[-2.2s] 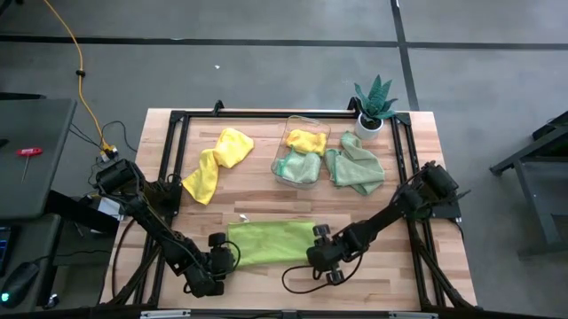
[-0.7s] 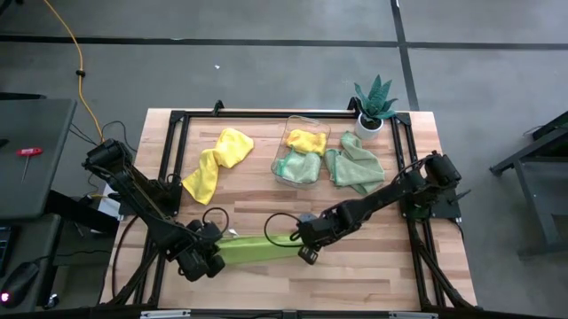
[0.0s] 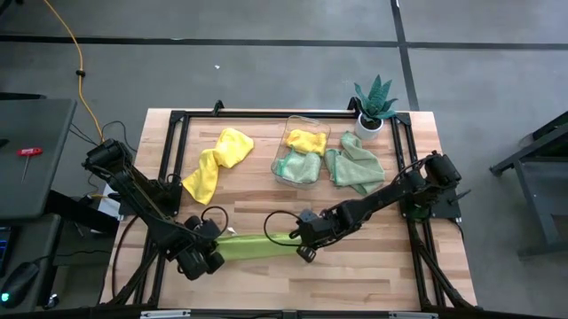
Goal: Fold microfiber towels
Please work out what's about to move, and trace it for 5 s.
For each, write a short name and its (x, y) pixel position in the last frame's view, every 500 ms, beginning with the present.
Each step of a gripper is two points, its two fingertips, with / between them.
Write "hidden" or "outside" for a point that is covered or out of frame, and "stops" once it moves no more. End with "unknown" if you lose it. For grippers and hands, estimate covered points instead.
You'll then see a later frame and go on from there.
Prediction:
lime green microfiber towel: (257, 246) (256, 243) (255, 243) (255, 243) (255, 243) (254, 242) (253, 241) (252, 239) (255, 234) (259, 226) (277, 227)
robot's left gripper: (217, 243)/(217, 244) (206, 228)/(210, 233) (208, 235)/(210, 246) (205, 244)/(212, 249) (207, 241)/(215, 244) (211, 246)/(220, 248) (216, 244)/(217, 244) (217, 239)/(217, 239) (206, 227)/(206, 227) (234, 220)/(234, 220) (248, 224)/(248, 224)
robot's right gripper: (304, 243)/(305, 241) (300, 242)/(306, 234) (301, 243)/(305, 233) (300, 244)/(305, 234) (300, 244)/(305, 234) (300, 244)/(305, 234) (299, 244)/(303, 234) (297, 244)/(301, 234) (296, 242)/(300, 232) (286, 239)/(290, 229) (310, 241)/(313, 232)

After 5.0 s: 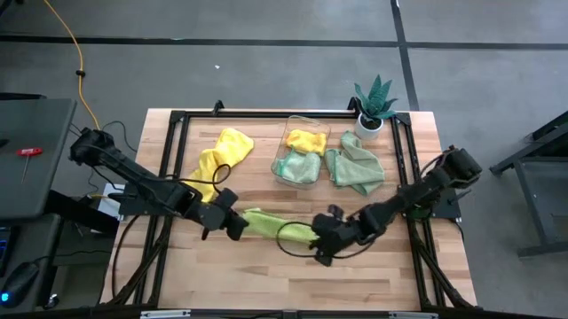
lime green microfiber towel: (277, 227) (275, 218) (273, 209) (276, 202) (280, 191) (280, 183) (273, 196) (263, 212) (262, 219) stops
robot's left gripper: (248, 224)/(248, 224) (248, 222)/(248, 222) (258, 208)/(258, 208) (262, 204)/(262, 204) (271, 182)/(271, 182) (266, 170)/(266, 170) (254, 195)/(254, 195) (237, 219)/(237, 219) (235, 226)/(235, 226) (240, 234)/(240, 234) (233, 230)/(233, 230)
robot's right gripper: (310, 241)/(313, 232) (318, 248)/(318, 248) (309, 248)/(309, 248) (306, 243)/(306, 243) (301, 245)/(301, 245) (281, 226)/(281, 226) (269, 210)/(269, 210) (276, 208)/(276, 208) (276, 211)/(276, 211) (280, 214)/(280, 214) (290, 221)/(290, 221)

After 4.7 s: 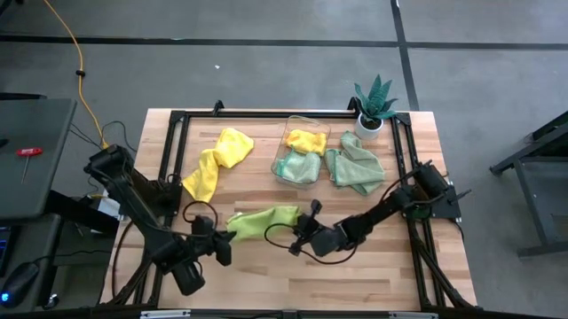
lime green microfiber towel: (264, 222) (262, 221) (257, 232) (253, 238) (251, 240) (250, 241) (249, 241) (245, 244) (238, 248) (238, 248) (253, 242)
robot's left gripper: (236, 231)/(236, 231) (233, 231)/(233, 231) (225, 245)/(225, 245) (217, 253)/(217, 253) (214, 255)/(214, 255) (214, 256)/(214, 256) (214, 258)/(214, 258) (211, 256)/(211, 256) (210, 257)/(210, 257) (207, 262)/(207, 262) (225, 246)/(225, 246)
robot's right gripper: (283, 218)/(283, 218) (292, 224)/(292, 224) (299, 243)/(299, 243) (294, 244)/(294, 244) (284, 246)/(284, 245) (282, 239)/(282, 238) (287, 241)/(287, 240) (299, 219)/(299, 219) (310, 217)/(310, 217) (308, 228)/(308, 228) (313, 227)/(313, 227)

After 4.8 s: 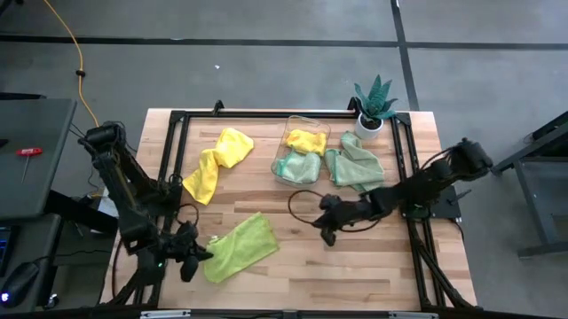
lime green microfiber towel: (240, 247) (271, 235) (294, 228) (288, 243) (278, 246) stops
robot's left gripper: (213, 255)/(213, 255) (255, 233)/(255, 233) (293, 217)/(293, 217) (276, 239)/(276, 239) (252, 231)/(252, 233) (239, 227)/(241, 237) (238, 246)/(238, 256) (238, 246)/(234, 255) (237, 250)/(236, 252) stops
robot's right gripper: (311, 226)/(311, 226) (314, 228)/(314, 228) (323, 226)/(323, 226) (331, 220)/(331, 220) (330, 217)/(330, 217) (330, 216)/(330, 216) (330, 214)/(330, 214) (330, 214)/(330, 214) (331, 212)/(331, 212) (325, 222)/(325, 222) (316, 256)/(316, 248)

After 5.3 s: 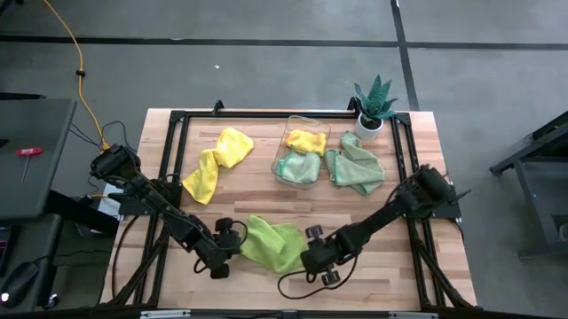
lime green microfiber towel: (273, 245) (273, 245) (273, 246) (284, 233) (301, 201) (310, 201) (314, 233) (286, 285) (298, 227) (301, 245) (305, 245)
robot's left gripper: (238, 253)/(238, 253) (237, 255)/(237, 255) (231, 262)/(231, 262) (231, 215)/(231, 215) (217, 173)/(217, 173) (229, 188)/(229, 188) (250, 238)/(250, 239) (229, 264)/(229, 266) (234, 247)/(233, 249) (249, 224)/(249, 227) (277, 235)/(277, 244)
robot's right gripper: (312, 264)/(309, 255) (316, 259)/(315, 255) (324, 251)/(324, 251) (327, 210)/(327, 210) (336, 179)/(336, 179) (335, 189)/(335, 189) (339, 269)/(339, 269) (271, 238)/(271, 238) (290, 218)/(290, 218) (328, 238)/(328, 238) (336, 230)/(336, 230)

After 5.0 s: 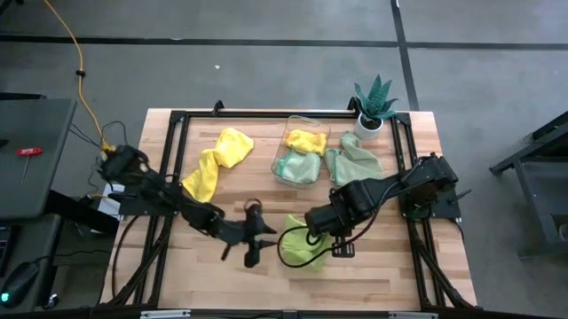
lime green microfiber towel: (305, 245) (307, 245) (304, 245) (304, 245) (305, 245) (290, 231) (287, 193) (285, 193) (283, 209) (281, 227) (279, 243)
robot's left gripper: (277, 235)/(277, 244) (287, 239)/(285, 249) (285, 242)/(282, 251) (287, 238)/(284, 245) (286, 245)/(286, 245) (266, 208)/(266, 208) (241, 173)/(241, 173) (248, 186)/(248, 186) (248, 228)/(248, 228) (248, 265)/(248, 265) (237, 276)/(237, 276)
robot's right gripper: (336, 230)/(336, 230) (337, 239)/(337, 239) (334, 241)/(334, 241) (328, 243)/(328, 243) (329, 243)/(329, 243) (346, 210)/(346, 210) (343, 183)/(343, 183) (342, 188)/(342, 188) (330, 225)/(330, 225) (329, 252)/(329, 252) (330, 275)/(330, 275)

